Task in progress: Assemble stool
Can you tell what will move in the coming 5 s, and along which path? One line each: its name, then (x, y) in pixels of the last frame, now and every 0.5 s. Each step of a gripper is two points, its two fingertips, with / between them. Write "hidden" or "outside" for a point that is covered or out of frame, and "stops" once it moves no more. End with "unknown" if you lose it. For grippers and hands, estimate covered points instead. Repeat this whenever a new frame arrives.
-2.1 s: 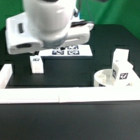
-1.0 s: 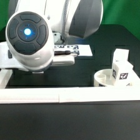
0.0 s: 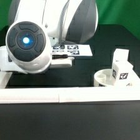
white stool leg: hidden hidden (50, 44) (58, 44) (72, 44) (86, 46) (101, 49) (109, 51) (108, 53) (107, 56) (107, 58)
gripper: (32, 67)/(45, 66) (33, 67)/(44, 66) (45, 49)/(57, 49) (43, 53)/(54, 52) (68, 41)/(81, 41) (82, 42)/(95, 43) (93, 43)/(106, 43) (105, 45)/(117, 45) (102, 45)/(114, 46) (102, 49)/(113, 50) (103, 52)/(113, 53)

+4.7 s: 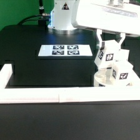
white stool leg: (107, 56) (106, 59) (106, 61) (106, 63) (106, 61) stops
white stool leg: (122, 74) (121, 74) (120, 74) (118, 73) (113, 72) (111, 72) stops
white stool leg: (120, 61) (121, 62) (122, 62) (124, 63) (127, 64) stops
gripper: (103, 49)/(114, 50) (102, 53)/(112, 54) (102, 57)/(113, 58) (102, 57)/(112, 58) (96, 56)/(117, 58) (96, 56)/(117, 58) (95, 39)/(118, 42) (94, 34)/(118, 36) (91, 31)/(116, 30) (95, 32)/(119, 30) (97, 38)/(121, 35)

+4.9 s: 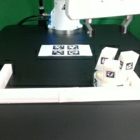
white stool leg: (106, 61) (106, 61) (106, 61) (106, 61) (106, 61) (106, 61) (106, 61) (104, 61) (102, 62) (100, 63) (97, 65)
white stool leg: (127, 64) (127, 64) (127, 64) (127, 64) (127, 64) (127, 64) (127, 64) (126, 64) (125, 64) (123, 63) (119, 62)
round white stool seat: (112, 81) (112, 81) (112, 81) (112, 81) (112, 81) (112, 81) (112, 81) (111, 81) (110, 81) (109, 81) (108, 81)
gripper: (94, 36)/(119, 33) (98, 38)/(123, 35) (101, 45)/(119, 40) (101, 49)/(114, 43) (109, 53)/(119, 46) (106, 55)/(117, 48) (101, 62)/(112, 55) (103, 60)/(109, 57) (96, 61)/(105, 59) (93, 60)/(105, 60) (88, 62)/(100, 64)

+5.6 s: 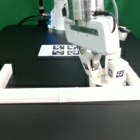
white stool leg: (92, 66) (99, 69) (109, 69) (112, 69) stops
white stool leg: (117, 72) (127, 68) (127, 64) stops
white stool leg: (112, 61) (110, 61) (101, 63) (99, 63) (99, 63) (99, 63) (99, 63) (99, 63) (99, 63) (98, 63) (98, 63)
round white stool seat: (108, 81) (113, 81) (112, 80) (112, 80) (112, 80) (112, 80) (112, 80) (112, 80) (112, 80) (111, 80) (111, 80)
gripper: (87, 63)/(94, 66) (97, 64)/(97, 68) (113, 65)/(108, 69) (113, 61)/(107, 69) (115, 50)/(119, 55) (108, 48)/(126, 50) (104, 52)/(128, 52) (102, 55)/(127, 52) (102, 63)/(122, 58) (101, 70)/(121, 65) (104, 68)/(117, 67)

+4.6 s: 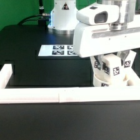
white stool leg: (112, 69) (112, 70) (113, 70) (109, 71) (106, 70) (104, 69) (106, 68) (105, 67) (102, 67) stops
white stool leg: (126, 63) (126, 64) (128, 65) (129, 68) (128, 71) (126, 73) (126, 73) (126, 72) (122, 71) stops
white stool leg: (98, 63) (98, 63) (100, 63) (103, 62) (109, 61) (117, 62) (119, 62) (119, 61) (117, 60) stops
gripper: (102, 69)/(118, 66) (104, 68)/(117, 67) (108, 68)/(121, 70) (106, 68)/(115, 71) (106, 67)/(107, 71) (109, 66)/(103, 69) (111, 66)/(103, 69) (113, 65)/(104, 66) (117, 65)/(101, 67) (112, 46)/(105, 42) (100, 47)/(109, 41)

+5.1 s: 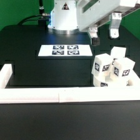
white stool leg: (122, 71) (122, 71) (122, 71) (122, 71) (122, 71) (122, 71) (122, 71) (122, 71) (122, 71) (122, 71) (125, 71)
gripper: (97, 45)/(111, 39) (92, 43)/(114, 38) (98, 45)/(126, 43) (92, 49)/(120, 48) (93, 52)/(119, 50) (92, 56)/(115, 53) (95, 56)/(117, 53) (92, 59)/(115, 56) (91, 61)/(112, 59) (95, 60)/(108, 60) (95, 61)/(106, 64)

